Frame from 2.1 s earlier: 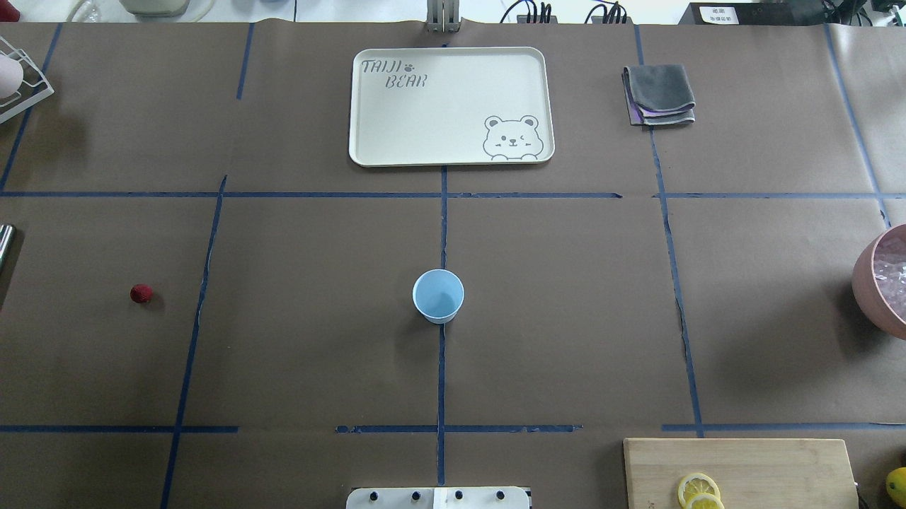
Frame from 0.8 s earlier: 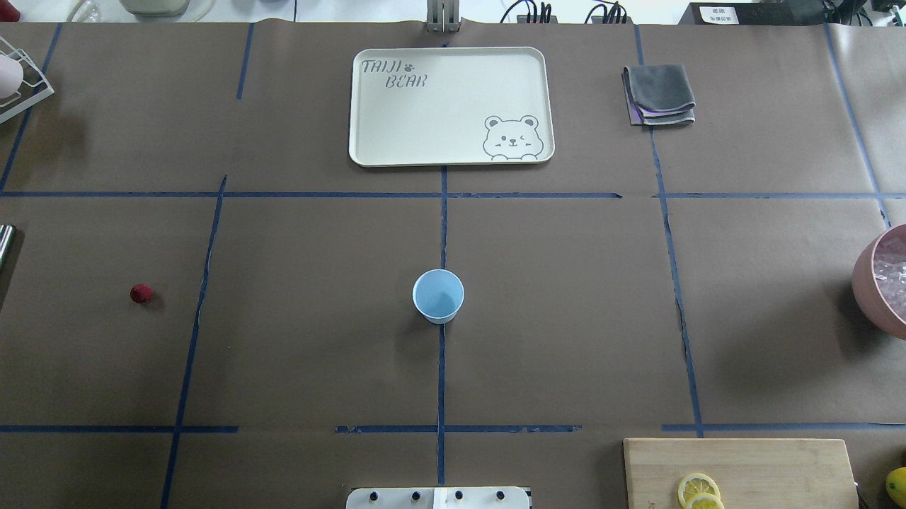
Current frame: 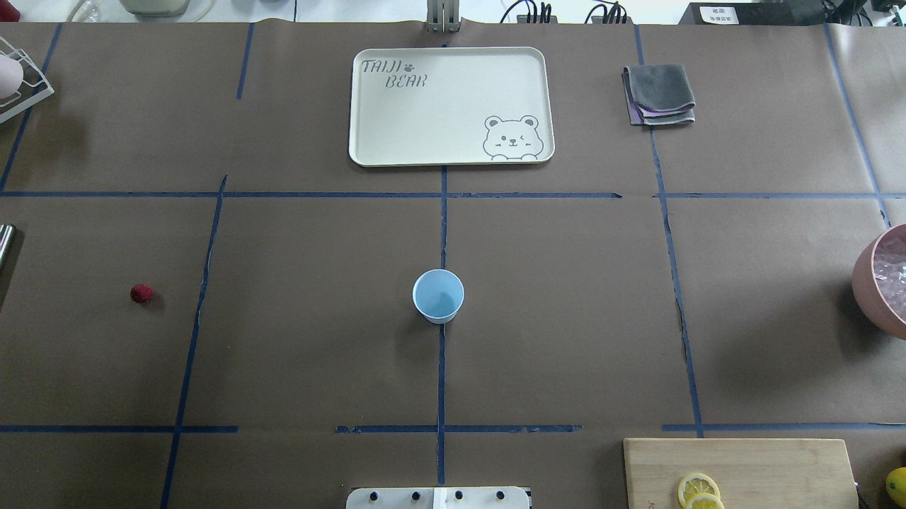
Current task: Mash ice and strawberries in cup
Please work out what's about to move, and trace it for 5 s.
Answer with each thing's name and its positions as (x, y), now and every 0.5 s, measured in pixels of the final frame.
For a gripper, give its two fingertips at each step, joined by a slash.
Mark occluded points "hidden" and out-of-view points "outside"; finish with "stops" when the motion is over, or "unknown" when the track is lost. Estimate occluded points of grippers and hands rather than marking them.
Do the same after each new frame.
first clear ice cube: (902, 294) (902, 294) (902, 294) (902, 294) (902, 294) (902, 294) (902, 294) (902, 295) (891, 285) (851, 262) (646, 254)
robot's right gripper: outside outside outside (898, 283)/outside (897, 284)/outside (900, 285)/outside (898, 289)/outside outside (898, 283)/outside (824, 252)/(839, 262) (605, 250)/(618, 262)

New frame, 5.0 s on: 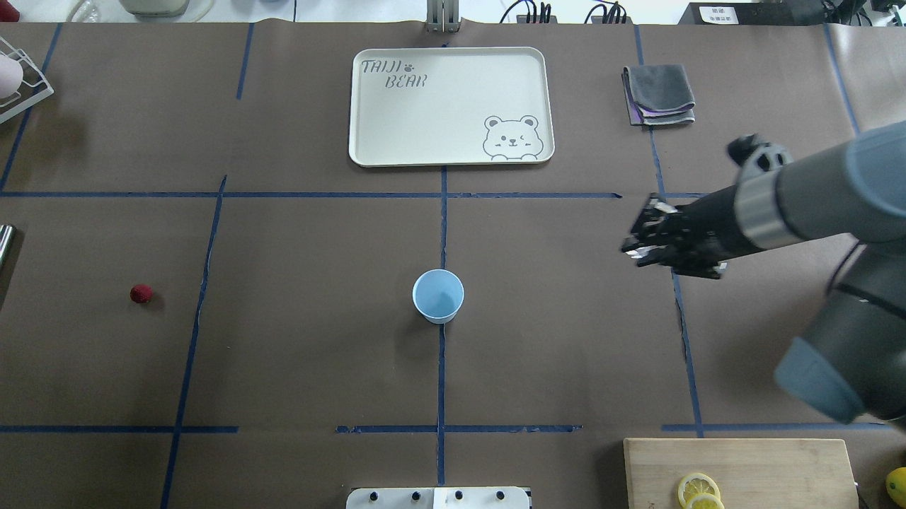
first clear ice cube: (636, 253) (467, 277) hidden hidden (437, 298) stops
robot's right gripper: (594, 251)/(607, 263) (443, 267)/(457, 278) (423, 281)/(436, 292) (417, 285)/(444, 306) (479, 264)/(521, 295) (646, 239)/(702, 261) (826, 241)/(886, 245) outside outside outside outside

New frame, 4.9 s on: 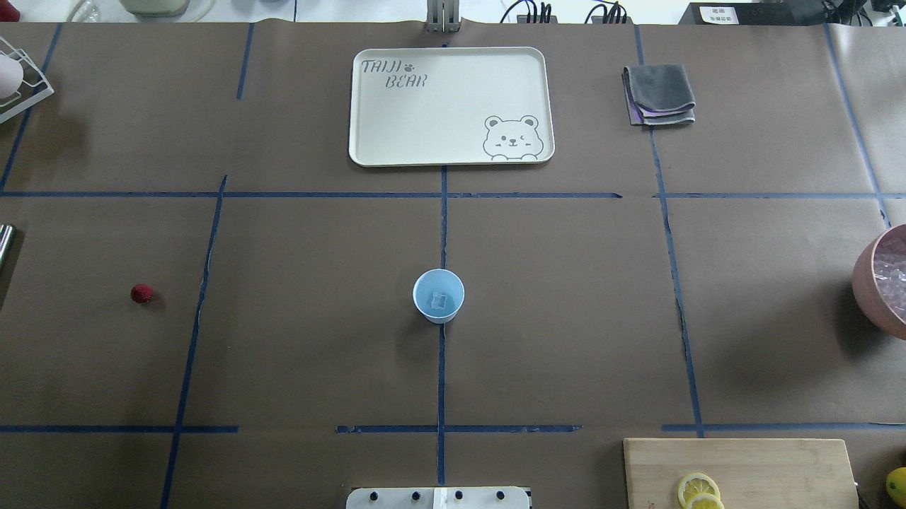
second clear ice cube: hidden hidden hidden hidden hidden hidden hidden hidden (735, 242) (642, 259) (494, 287)
robot's right gripper: outside outside outside (904, 272)/outside (905, 273)/outside (905, 274)/outside outside (900, 256)/outside (806, 240)/(820, 241) (615, 246)/(629, 252) (461, 285)/(476, 293)

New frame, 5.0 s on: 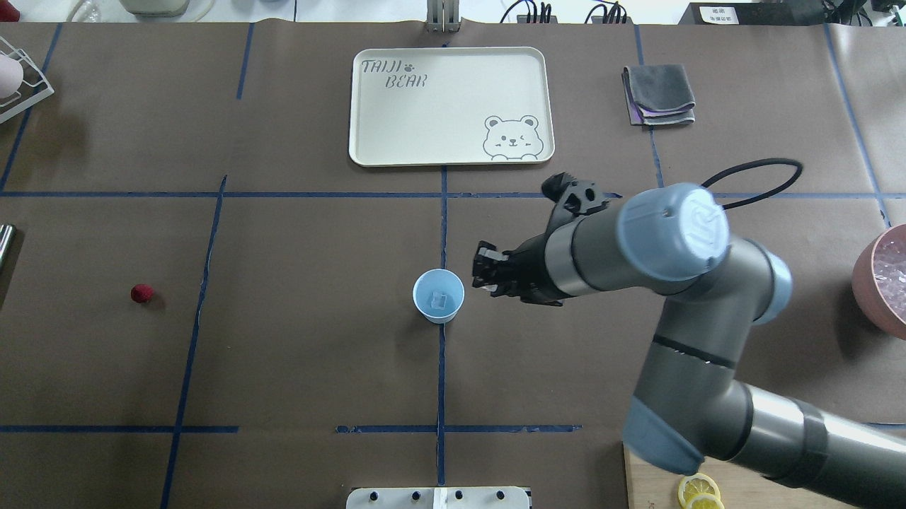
second clear ice cube: (487, 288) (434, 295) stops
robot's right gripper: (457, 286)/(472, 293) (432, 294)/(447, 301) (422, 287)/(462, 307) (469, 268)/(520, 292) (658, 249)/(710, 264) (850, 249)/(901, 256) outside outside outside outside outside

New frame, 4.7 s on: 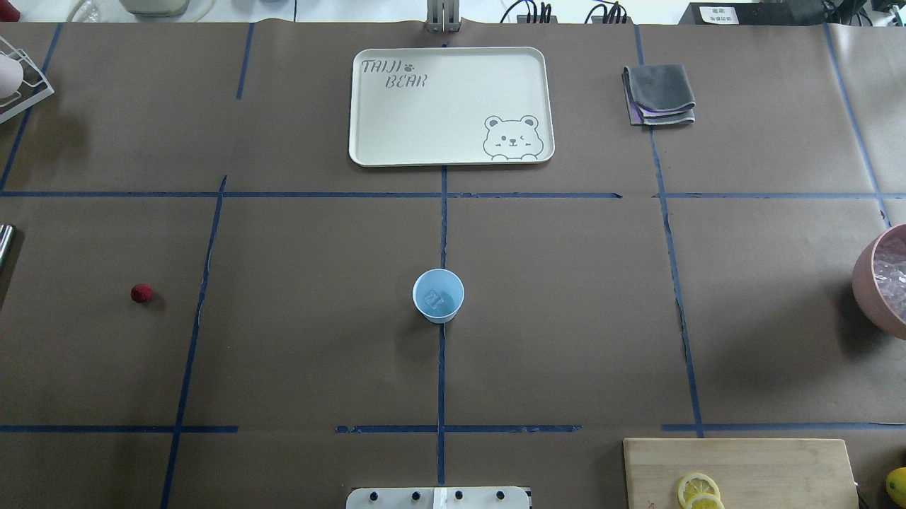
third clear ice cube: hidden hidden hidden (865, 245) (688, 250) (493, 268) (422, 286) (428, 290) (436, 294) stops
robot's left gripper: outside outside outside outside outside outside outside outside outside outside (18, 263)/(66, 264)
robot's right gripper: outside outside outside (904, 254)/outside (689, 227)/(703, 235) (451, 266)/(465, 275) (412, 278)/(426, 287) (425, 285)/(439, 294) (418, 277)/(452, 299) (512, 224)/(565, 254) (669, 192)/(724, 213)

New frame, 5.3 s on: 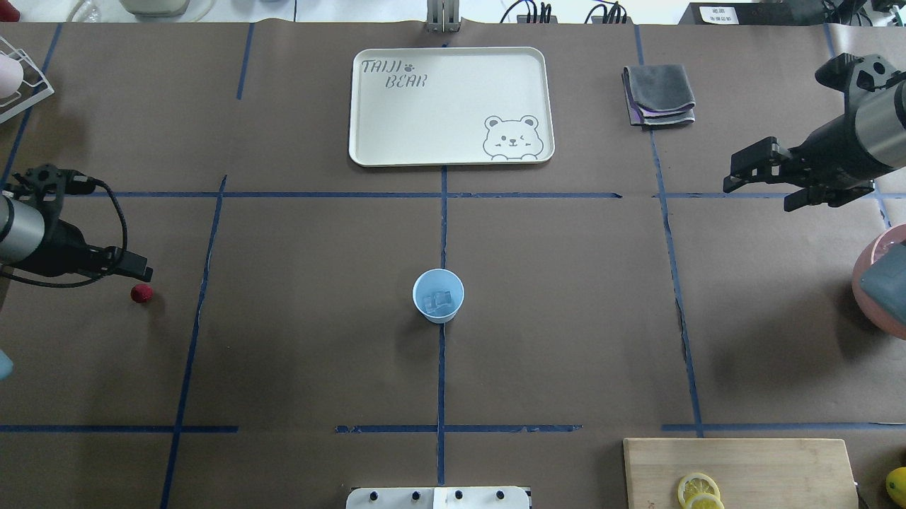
red strawberry: (142, 293) (142, 293) (142, 293) (142, 293) (142, 293) (164, 284) (285, 278) (412, 294) (433, 292) (440, 292) (440, 293)
robot's left gripper: (98, 275)/(147, 278) (112, 288)/(163, 288) (114, 291)/(163, 292) (122, 292)/(160, 293) (127, 293)/(156, 294) (154, 285)/(170, 285) (290, 274)/(307, 271) (427, 297)/(445, 294) (435, 296)/(453, 293) (430, 287)/(451, 284) (409, 284)/(457, 277)
robot's right gripper: (725, 188)/(781, 205) (739, 190)/(796, 206) (740, 191)/(797, 206) (741, 191)/(797, 206) (739, 191)/(796, 206) (738, 190)/(794, 205) (738, 189)/(794, 204) (743, 186)/(800, 203) stops

